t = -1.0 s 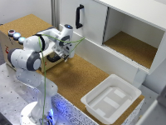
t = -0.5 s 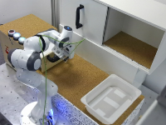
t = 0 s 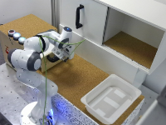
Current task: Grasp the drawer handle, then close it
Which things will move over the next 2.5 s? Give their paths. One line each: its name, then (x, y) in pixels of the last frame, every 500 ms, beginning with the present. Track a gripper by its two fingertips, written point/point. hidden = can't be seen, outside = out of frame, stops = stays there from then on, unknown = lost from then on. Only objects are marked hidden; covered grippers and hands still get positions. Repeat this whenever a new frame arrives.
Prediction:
wooden drawer with black handle: (47, 53) (47, 53) (46, 53) (43, 51) (40, 49) (38, 48)
gripper: (67, 59)/(61, 54) (66, 58)/(61, 54) (64, 57)/(62, 55) (62, 56)/(60, 54) (59, 54)/(57, 52) (56, 51)/(54, 50)

